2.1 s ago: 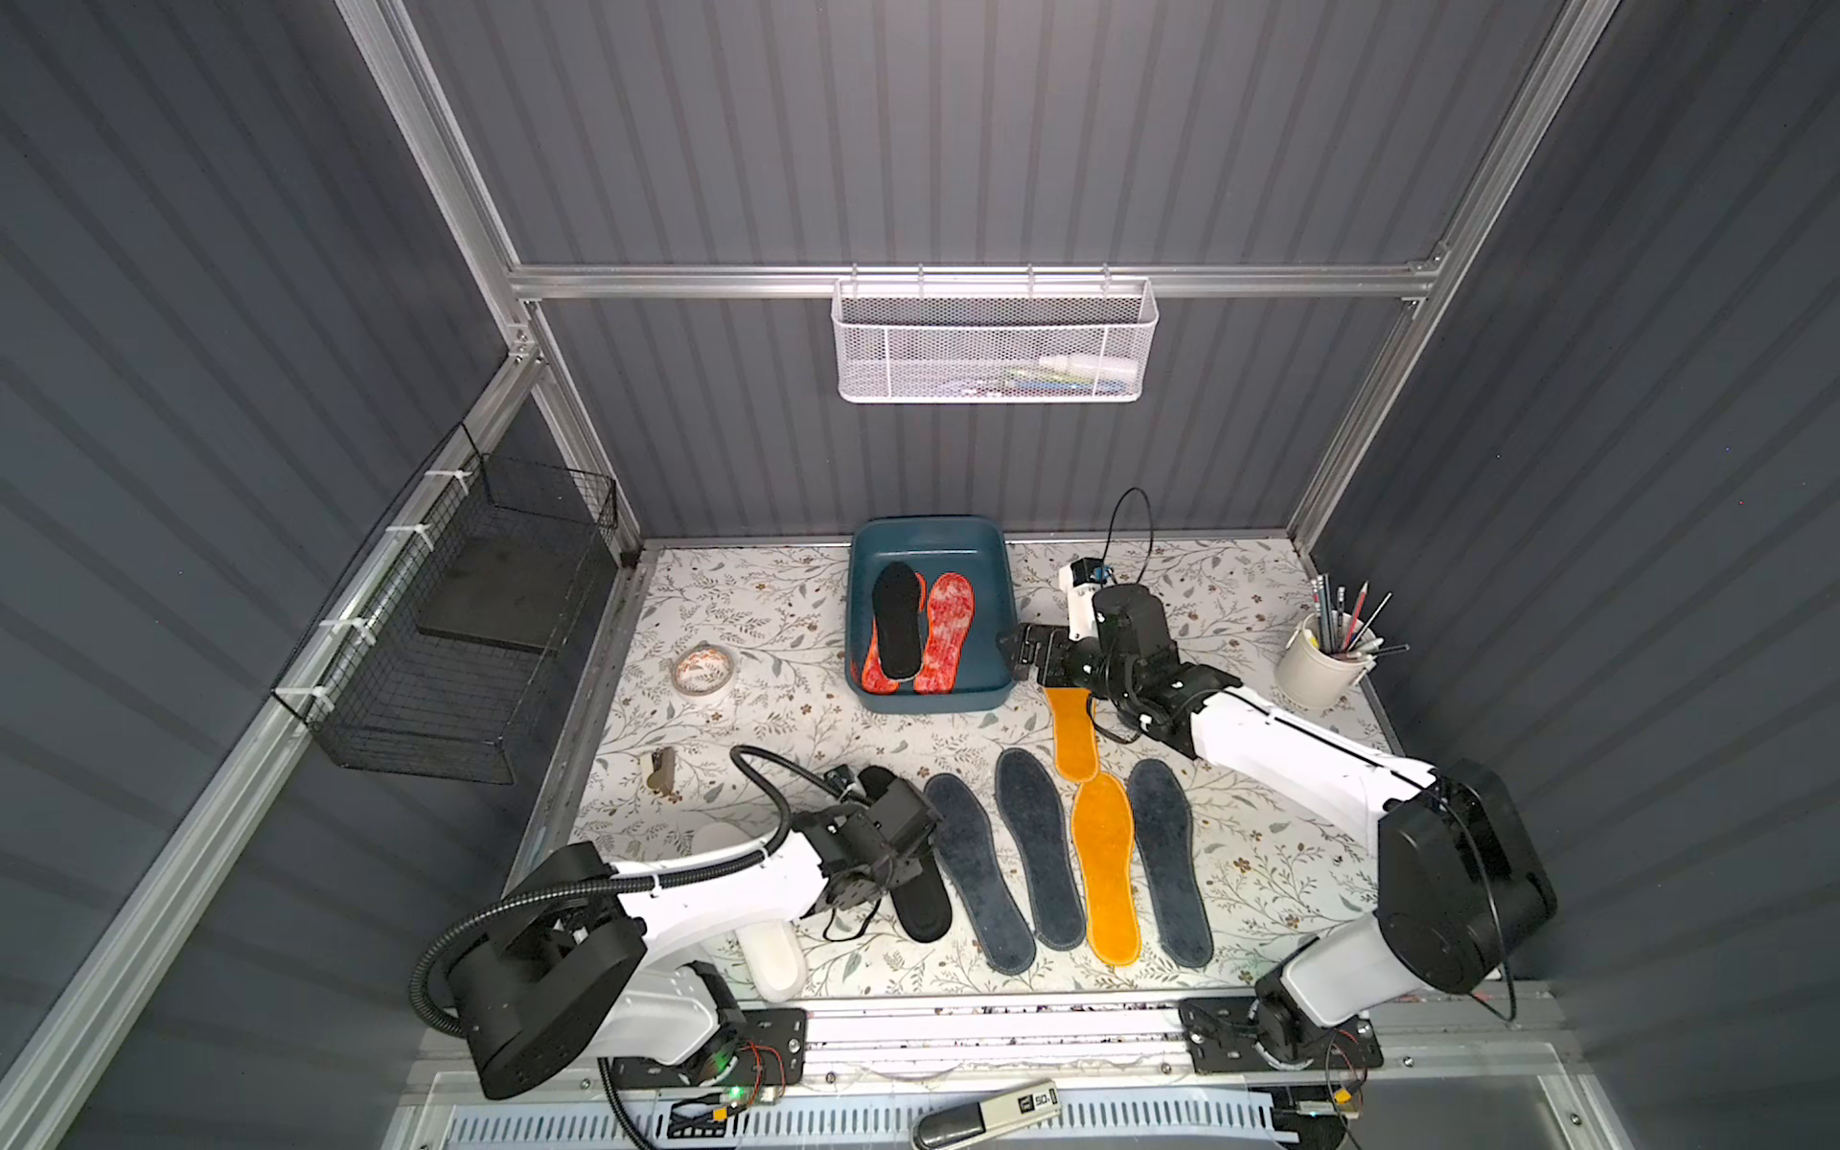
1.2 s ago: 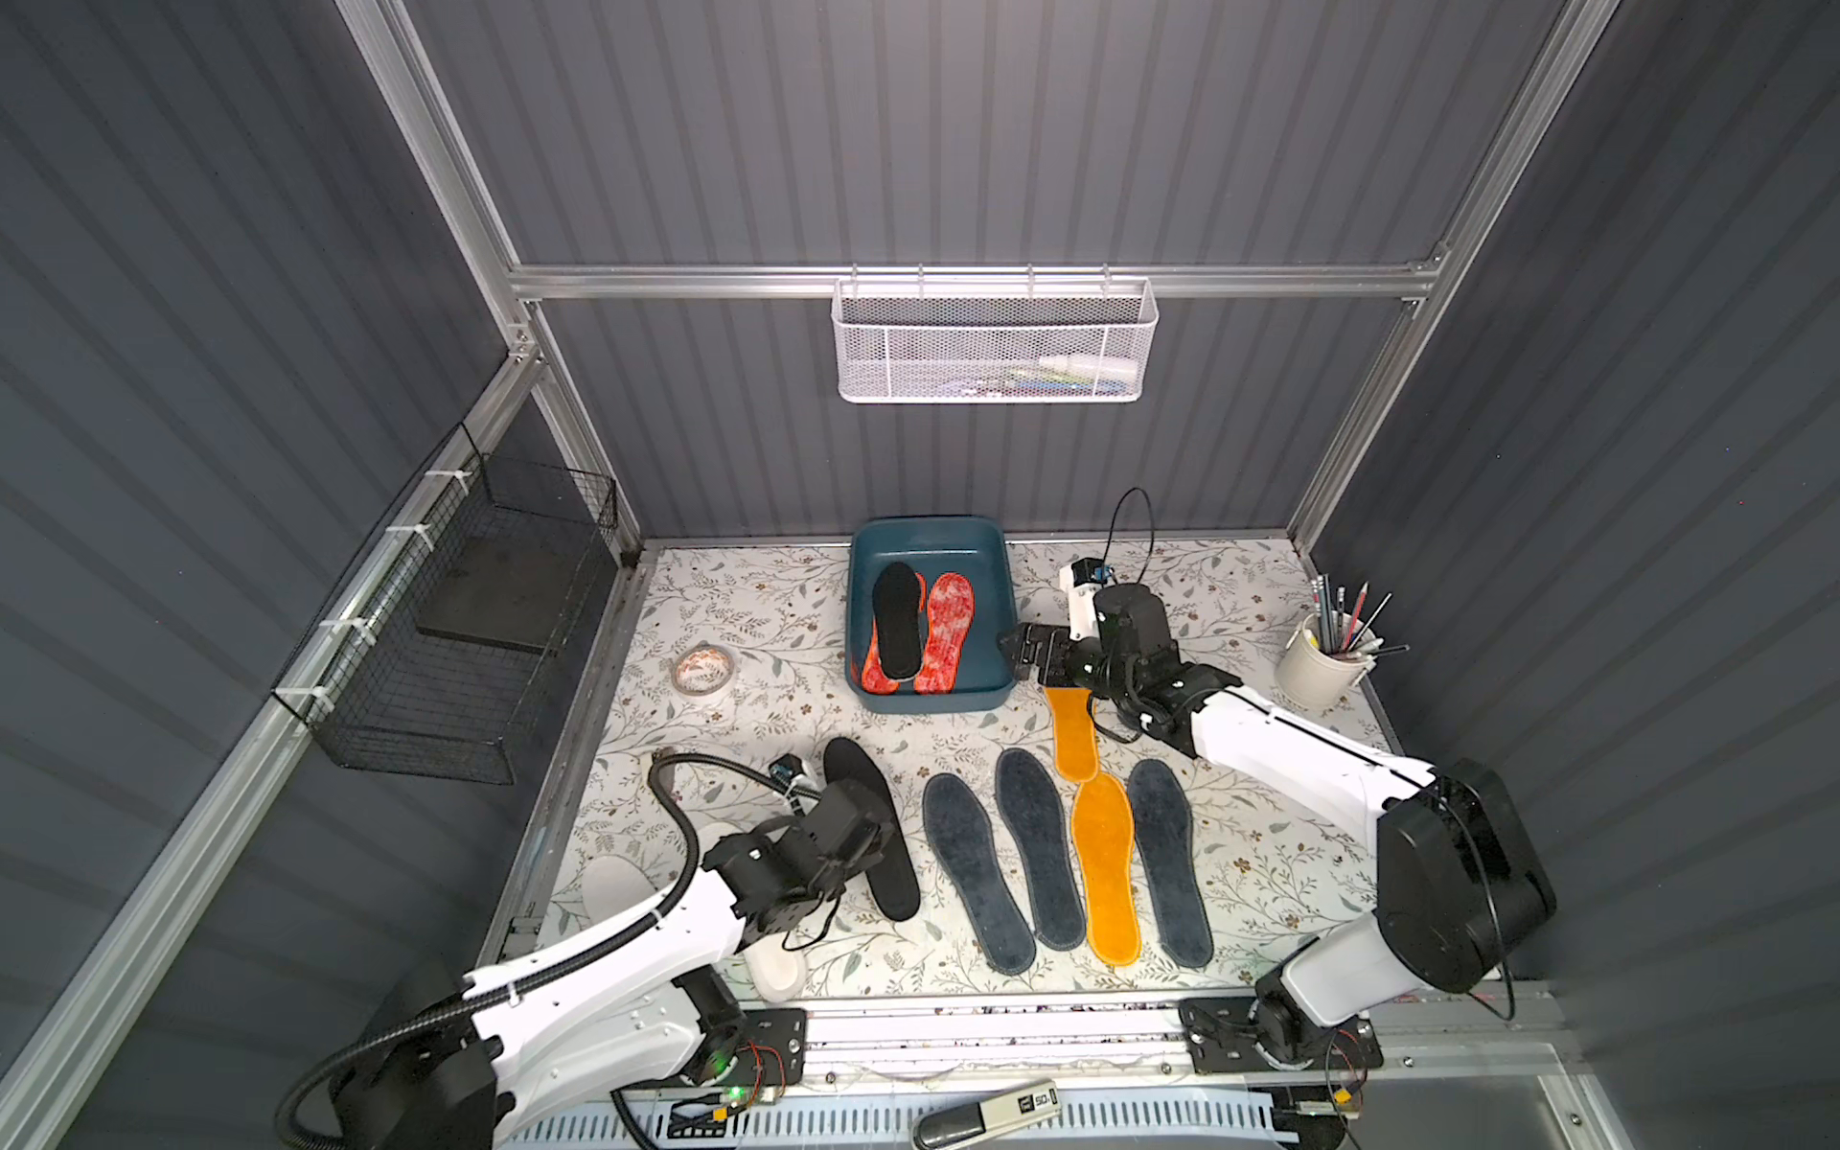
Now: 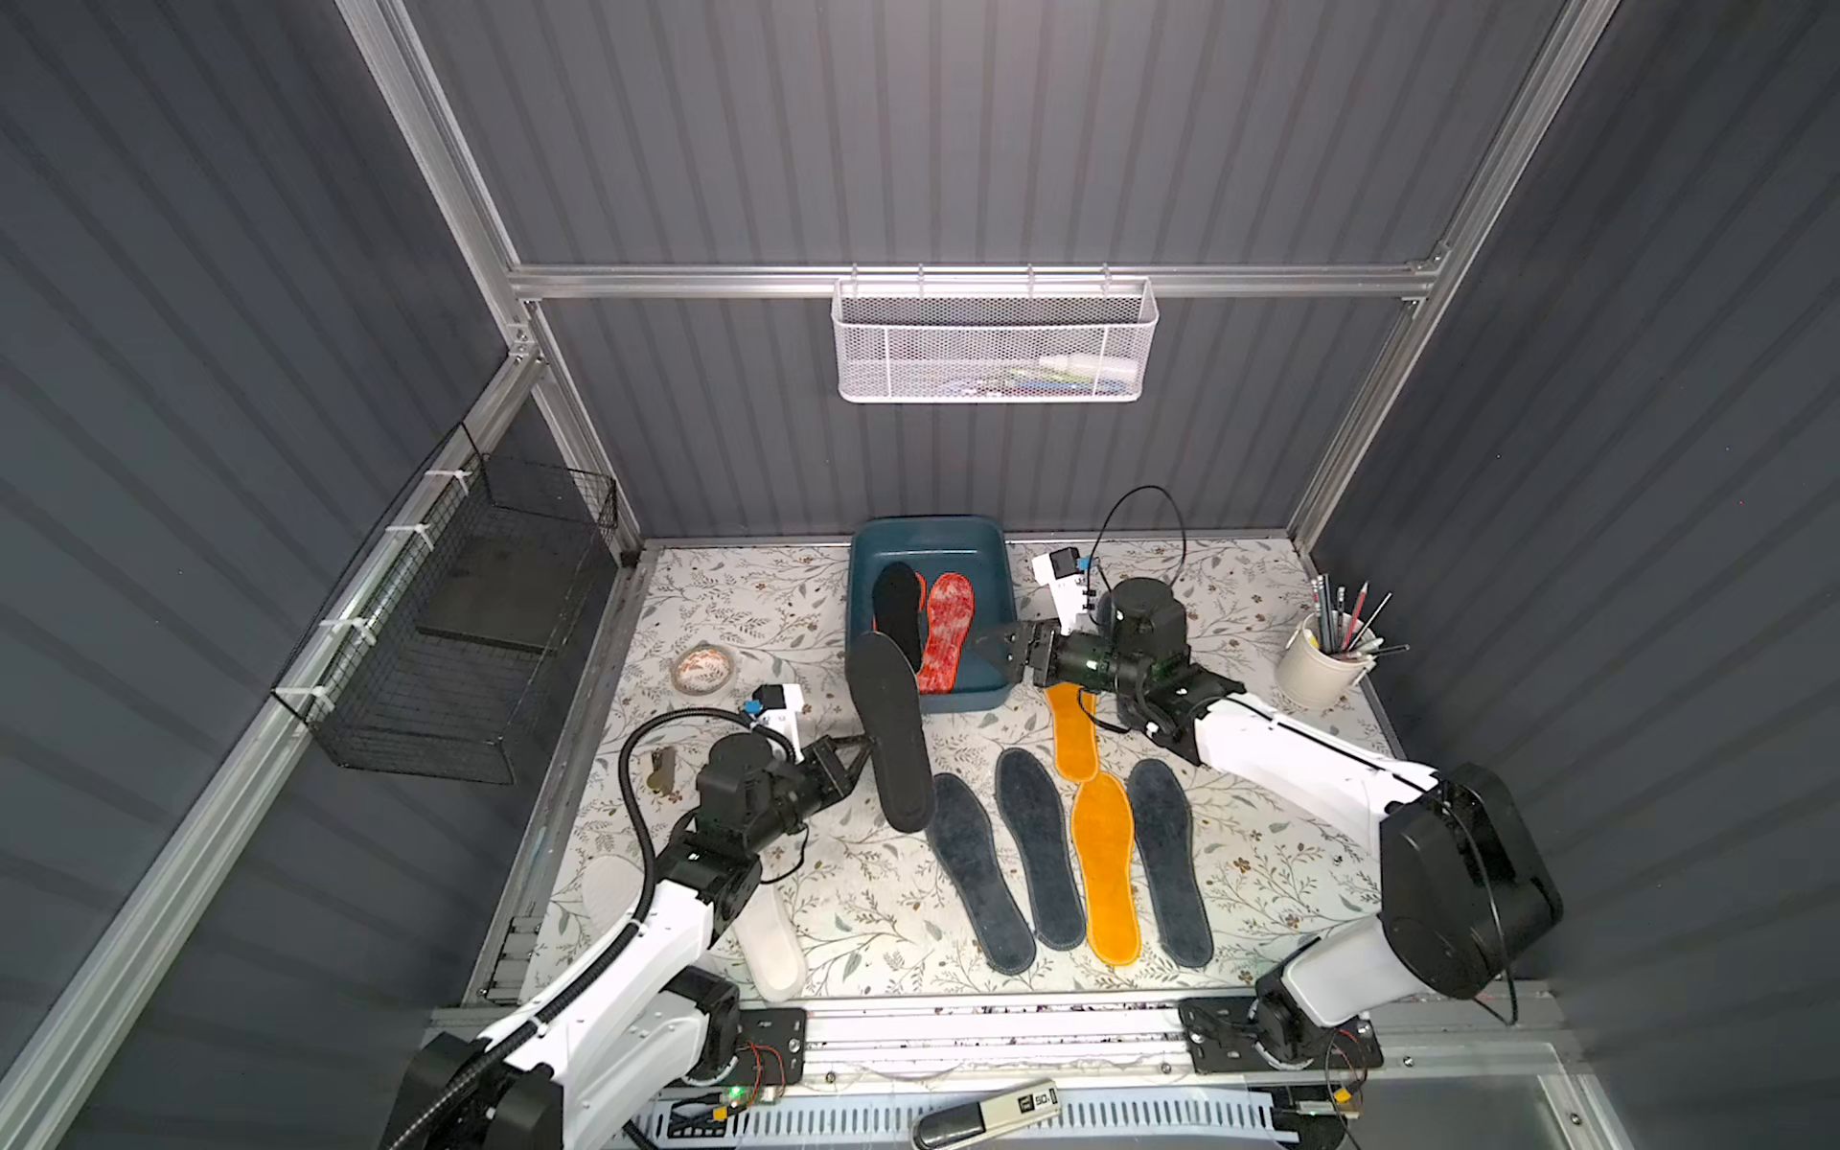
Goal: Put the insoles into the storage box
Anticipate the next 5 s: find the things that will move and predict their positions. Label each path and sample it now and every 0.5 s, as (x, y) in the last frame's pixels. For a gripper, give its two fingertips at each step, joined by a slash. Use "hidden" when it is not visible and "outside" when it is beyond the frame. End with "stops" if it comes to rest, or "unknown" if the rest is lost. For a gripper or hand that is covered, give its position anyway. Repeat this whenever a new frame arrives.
black insole: (891, 730) (896, 725) (901, 721) (906, 716) (928, 661) (945, 599) (946, 586) (943, 604) (944, 619) stops
robot's left gripper: (871, 741)/(873, 741) (881, 732)/(882, 732) (883, 728)/(884, 727) (885, 723)/(886, 722) (851, 711)/(892, 696) (795, 730)/(852, 714) stops
robot's right gripper: (968, 639)/(993, 636) (944, 673)/(959, 672) (921, 704)/(934, 703) (924, 701)/(925, 701) (942, 667)/(944, 667) (966, 575)/(967, 576) (960, 571)/(962, 571) (956, 592)/(957, 592) (954, 607)/(960, 608) (944, 567)/(990, 570) (1004, 621)/(1057, 624)

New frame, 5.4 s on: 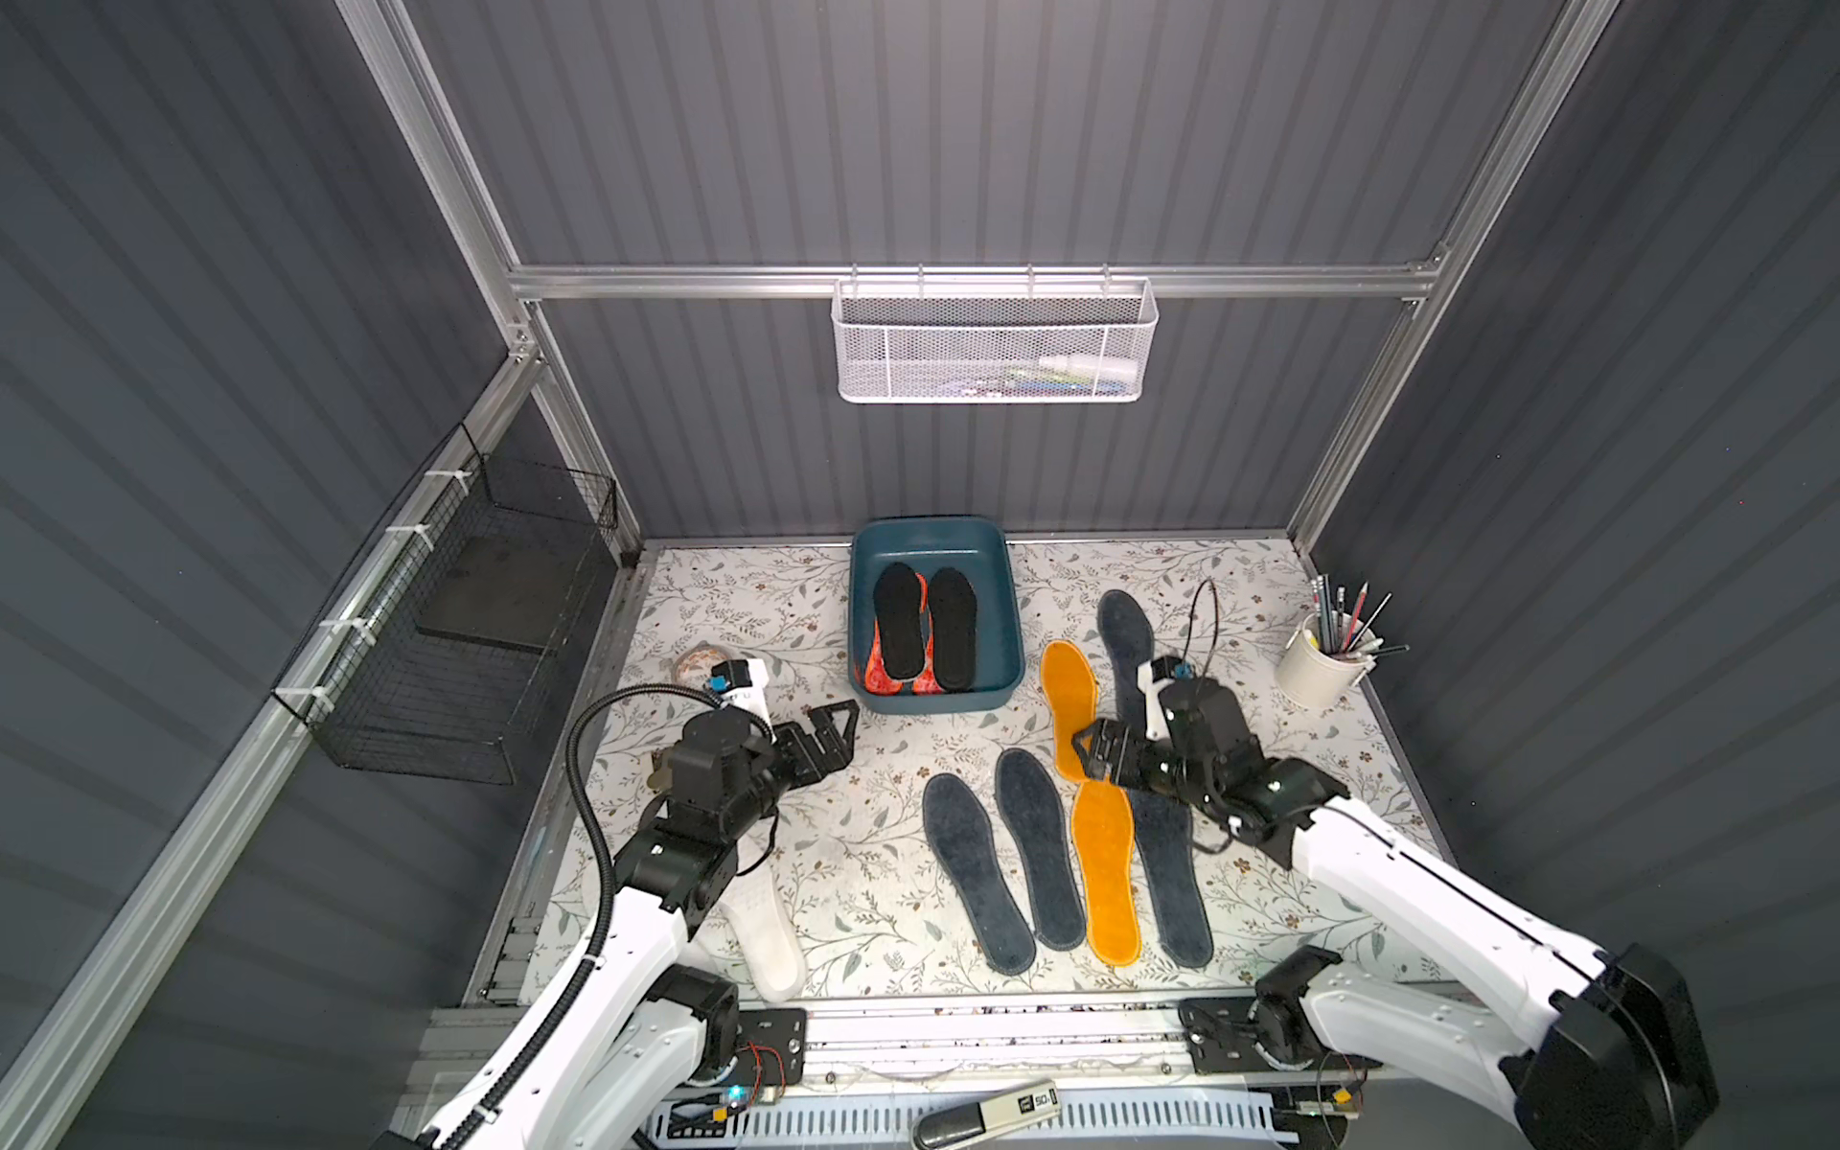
orange insole: (1107, 865) (1107, 865) (1106, 865) (1104, 862) (1104, 861) (1104, 854) (1115, 819) (1121, 791) (1086, 733) (1001, 674) (953, 678)
robot's left gripper: (797, 725)/(855, 706) (797, 723)/(856, 706) (799, 722)/(858, 705) (799, 722)/(858, 705) (799, 723)/(859, 707) (799, 722)/(859, 706) (799, 721)/(859, 705) (806, 714)/(863, 697) (854, 696)/(897, 684) (903, 700)/(940, 692) (923, 682)/(945, 678)
robot's right gripper: (1075, 738)/(1133, 751) (1103, 822)/(1139, 834) (1100, 839)/(1131, 851) (1100, 836)/(1130, 848) (1103, 845)/(1133, 858) (1104, 838)/(1106, 839) (1122, 798)/(1124, 799) (1131, 775)/(1133, 775) (1101, 715)/(1103, 716) (1006, 655)/(1008, 656) (963, 669)/(964, 669)

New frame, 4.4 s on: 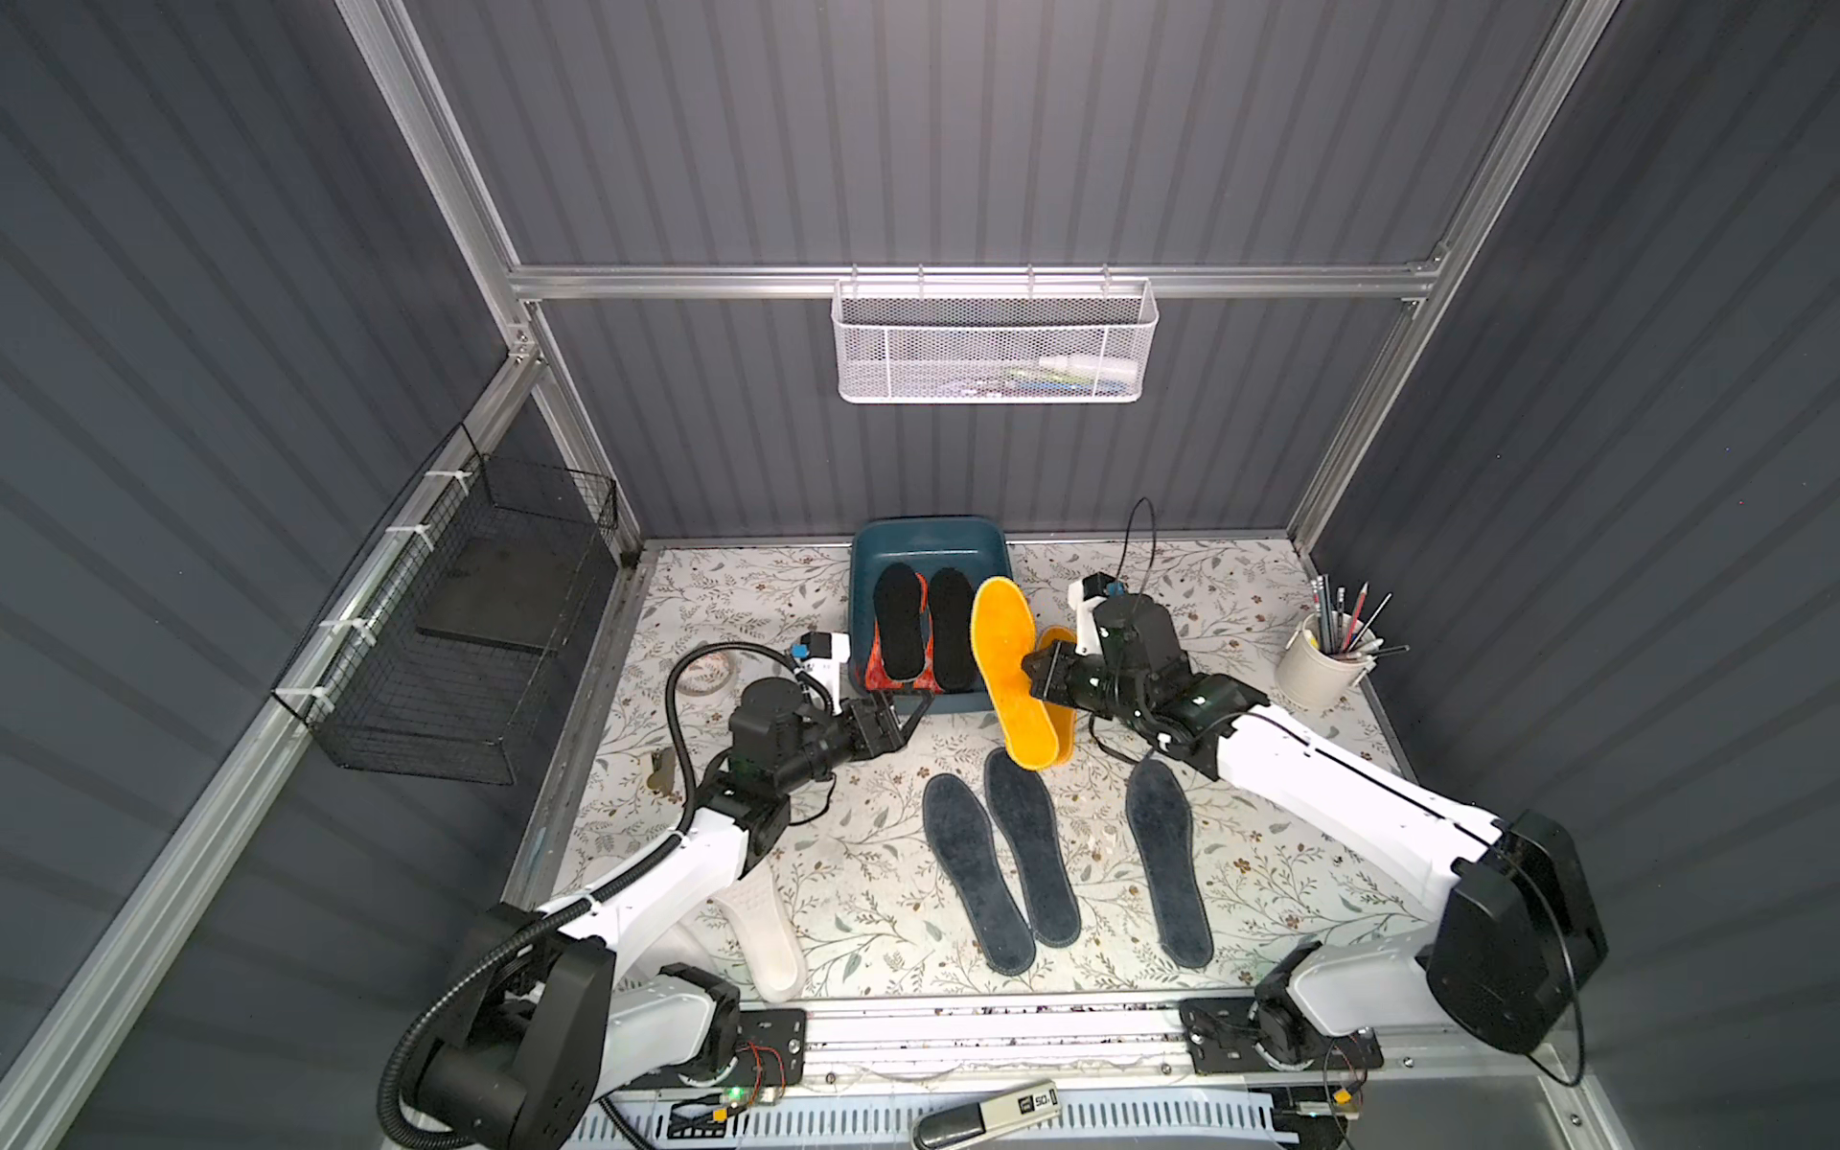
orange insole: (1012, 673) (955, 678) (949, 674) (953, 670) (961, 670) (961, 668) (959, 653) (955, 617) (931, 593) (912, 594) (905, 607)
robot's left gripper: (894, 702)/(932, 694) (919, 686)/(948, 679) (934, 668)/(936, 668) (944, 666)/(945, 666) (949, 663)/(950, 663) (949, 662)/(950, 662) (941, 663)/(948, 663) (852, 659)/(902, 652) (783, 704)/(848, 687) stops
robot's right gripper: (1024, 661)/(1025, 662) (966, 667)/(967, 667) (953, 669)/(964, 672) (1008, 662)/(1027, 665) (985, 678)/(995, 675) (977, 681)/(978, 680) (977, 675)/(978, 675) (965, 614)/(966, 614) (932, 585)/(933, 585) (911, 584)/(912, 584) (887, 604)/(889, 604)

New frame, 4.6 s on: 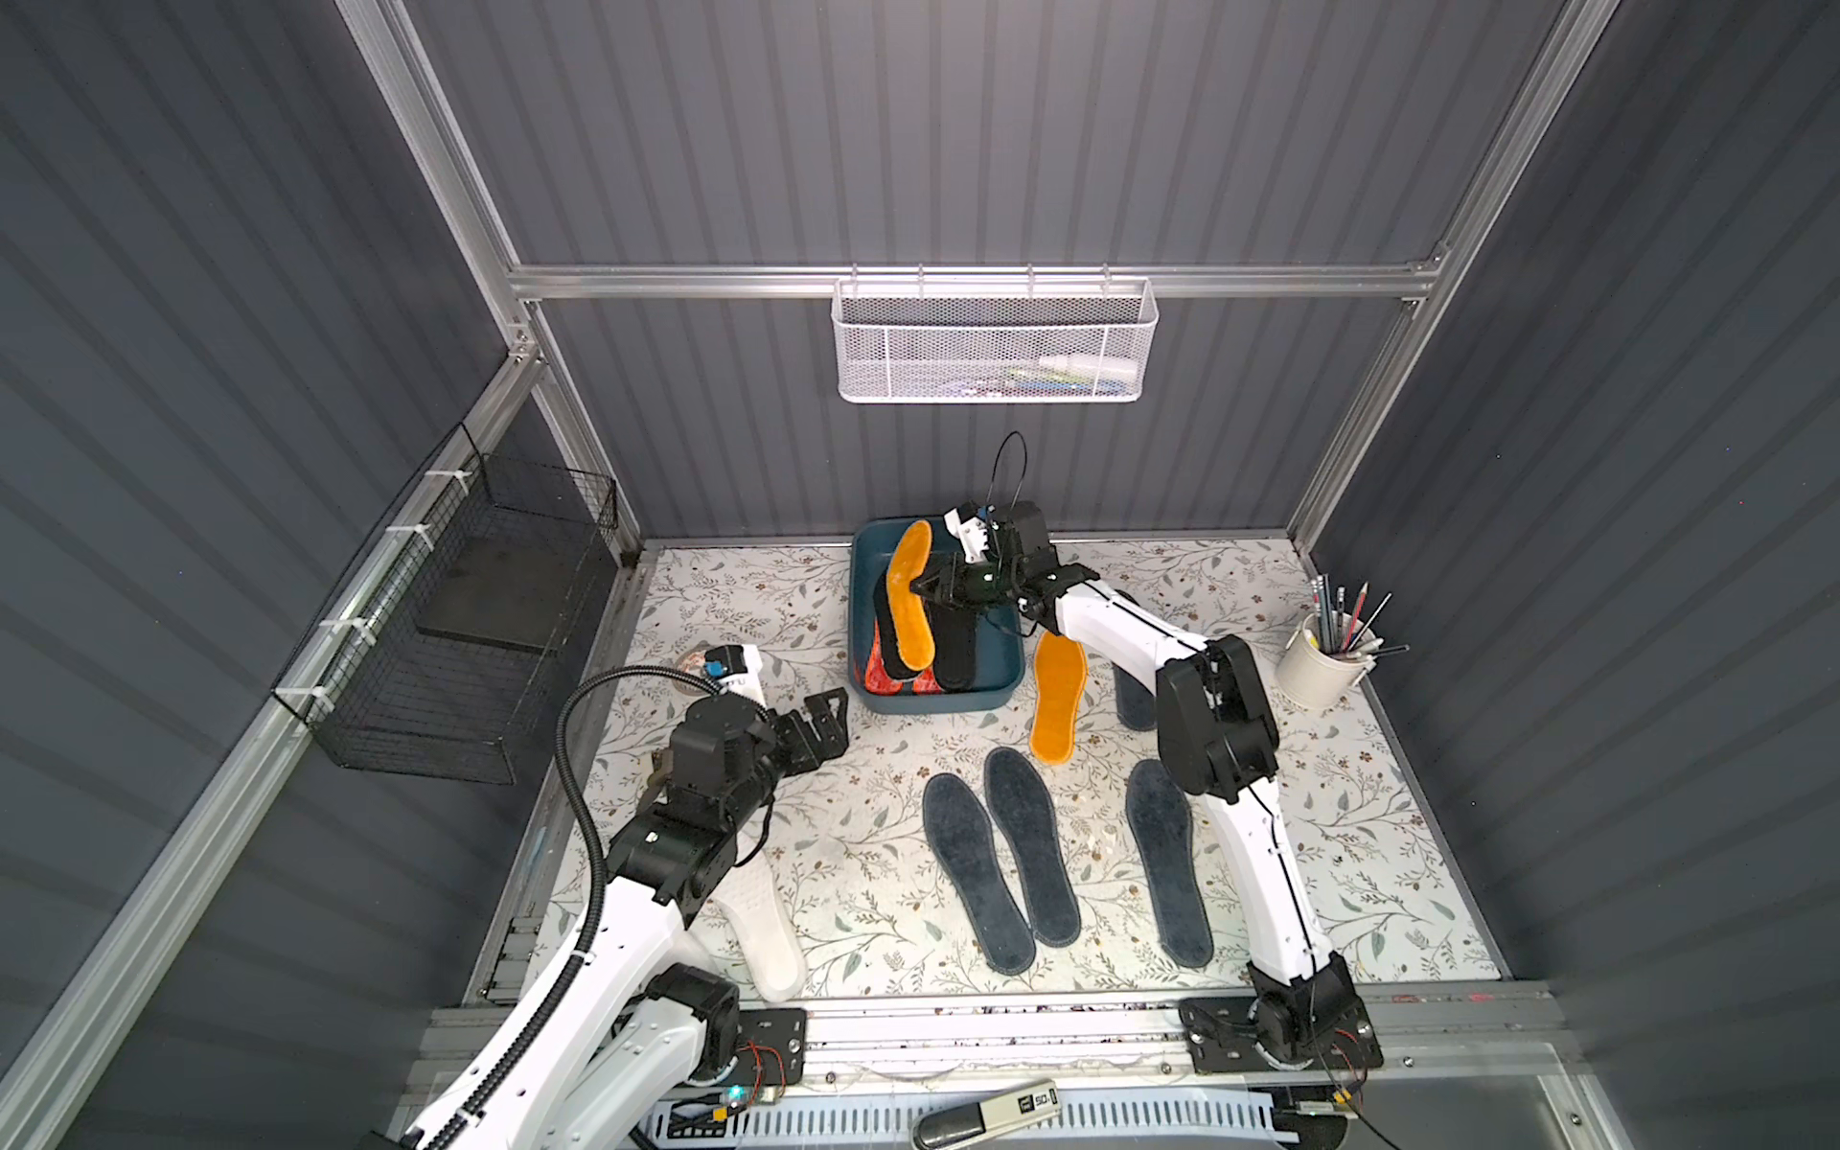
orange insole: (909, 595) (904, 609) (900, 624) stops
orange insole: (1055, 693) (1055, 693) (1055, 693) (1055, 693) (1055, 693) (1055, 693) (1055, 693) (1055, 693) (1055, 692) (1058, 686) (1073, 656)
robot's left gripper: (778, 712)/(844, 694) (778, 713)/(844, 694) (777, 713)/(843, 695) (777, 713)/(844, 695) (788, 708)/(853, 692) (785, 709)/(852, 694) (783, 708)/(850, 694) (784, 710)/(851, 695) (786, 710)/(852, 695) (787, 707)/(853, 691) (818, 691)/(877, 677)
robot's right gripper: (908, 587)/(909, 588) (885, 612)/(886, 612) (883, 613)/(899, 619) (900, 585)/(949, 592) (1002, 661)/(1061, 664) (1067, 682)/(1115, 693) (1071, 679)/(1102, 687) (1068, 685)/(1094, 692) (1073, 686)/(1077, 687) (1079, 663)/(1081, 663) (1096, 634)/(1097, 635)

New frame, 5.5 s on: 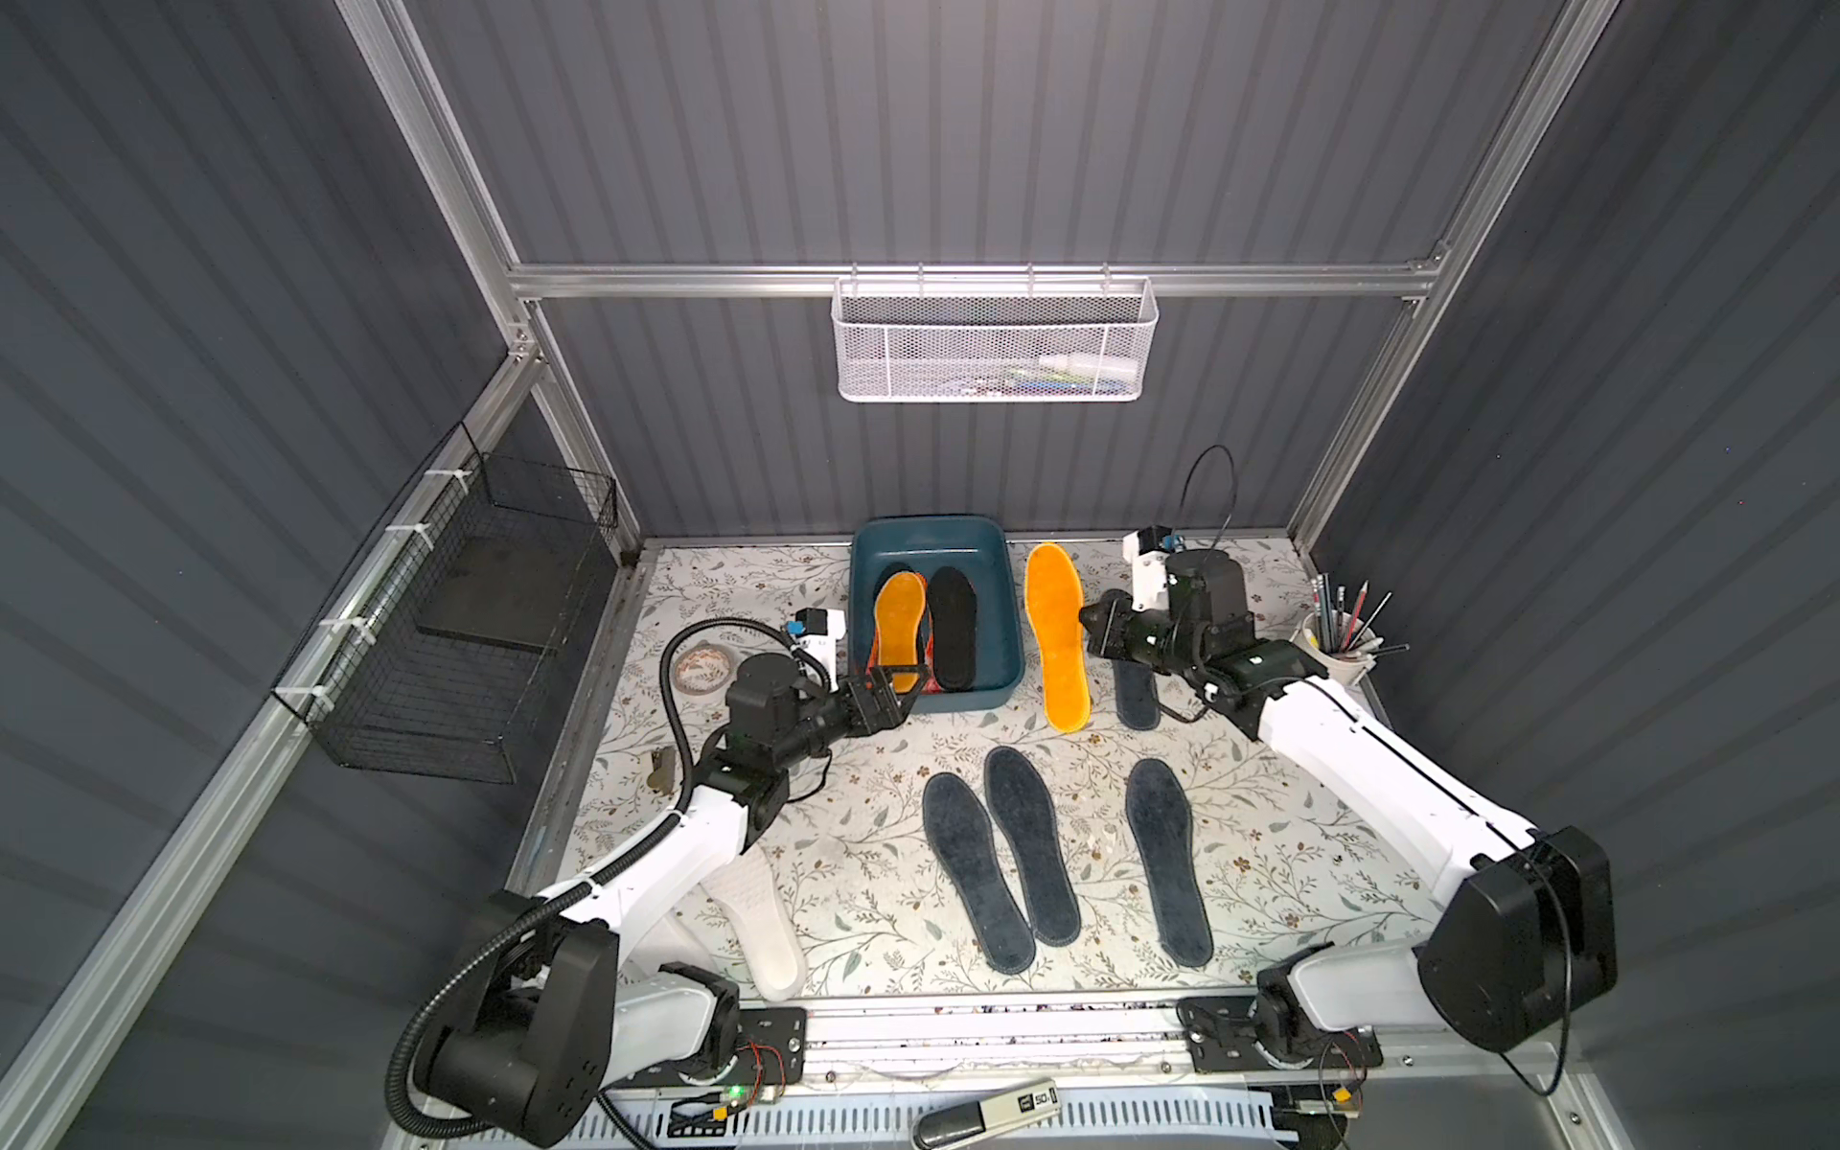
orange insole: (1058, 635) (980, 667) (952, 676) (946, 678) (946, 676) (955, 656) (968, 628) (979, 599) (968, 586) (959, 595) (955, 609)
robot's left gripper: (884, 679)/(927, 671) (922, 668)/(946, 663) (930, 660)/(945, 656) (942, 654)/(942, 654) (943, 652)/(943, 651) (944, 650)/(944, 650) (932, 649)/(945, 648) (817, 674)/(875, 662) (772, 727)/(838, 708) stops
robot's right gripper: (1080, 615)/(1082, 615) (1000, 641)/(1001, 641) (975, 648)/(975, 649) (967, 655)/(976, 658) (992, 663)/(1006, 661) (955, 698)/(960, 697) (960, 669)/(961, 669) (979, 611)/(980, 611) (966, 592)/(968, 592) (960, 605)/(961, 605) (951, 620)/(953, 621)

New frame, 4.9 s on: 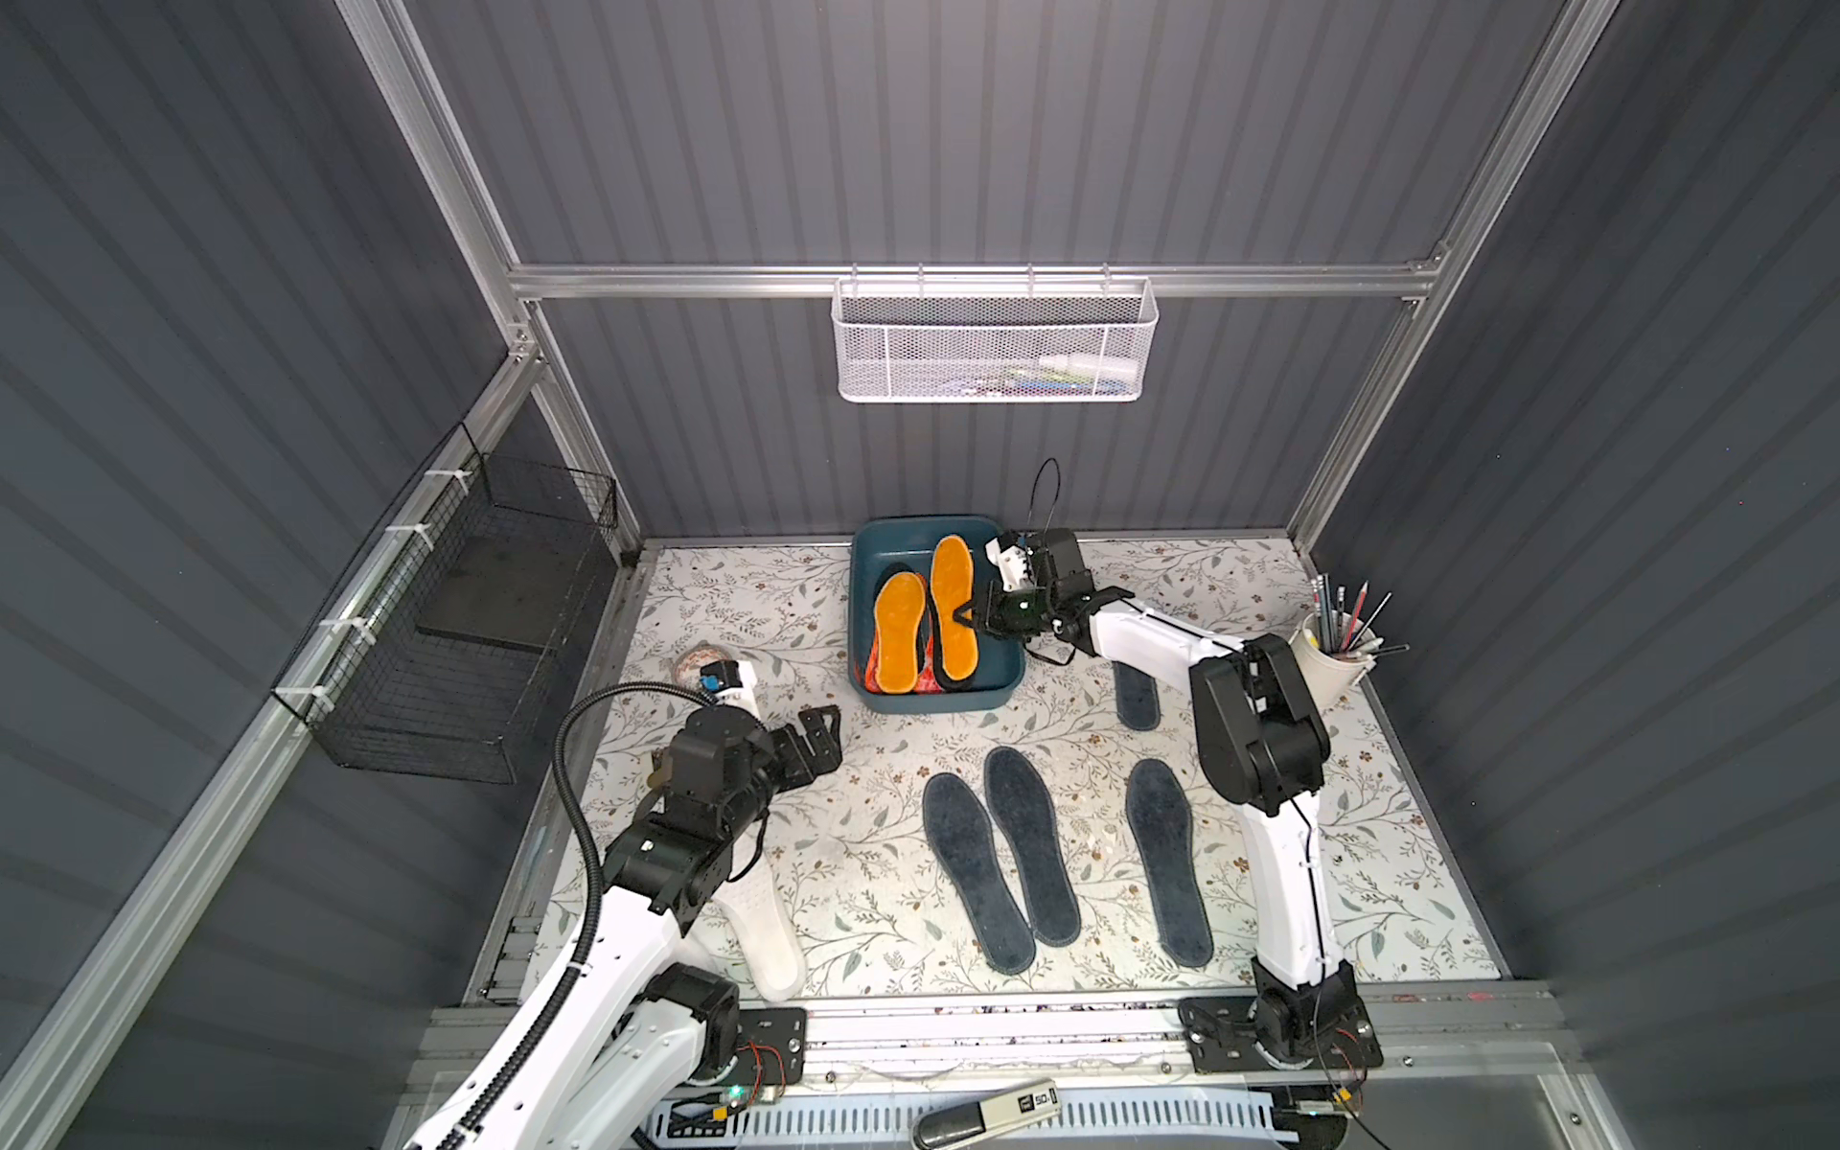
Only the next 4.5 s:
gray insole: (977, 871) (977, 871) (977, 871) (977, 871) (977, 871) (977, 871) (977, 871) (969, 863) (947, 843) (937, 834)
robot's left gripper: (770, 733)/(836, 712) (770, 733)/(836, 712) (770, 733)/(836, 712) (770, 736)/(835, 712) (820, 768)/(873, 746) (904, 801)/(945, 793) (943, 818)/(980, 813) (909, 807)/(946, 800) (905, 753)/(958, 745) (804, 745)/(877, 724)
robot's right gripper: (953, 616)/(955, 617) (948, 625)/(956, 628) (934, 614)/(983, 623) (963, 607)/(1019, 612) (1049, 647)/(1111, 654) (1073, 663)/(1135, 677) (1086, 675)/(1147, 692) (1087, 677)/(1147, 695) (1062, 696)/(1112, 707) (961, 762)/(1001, 758)

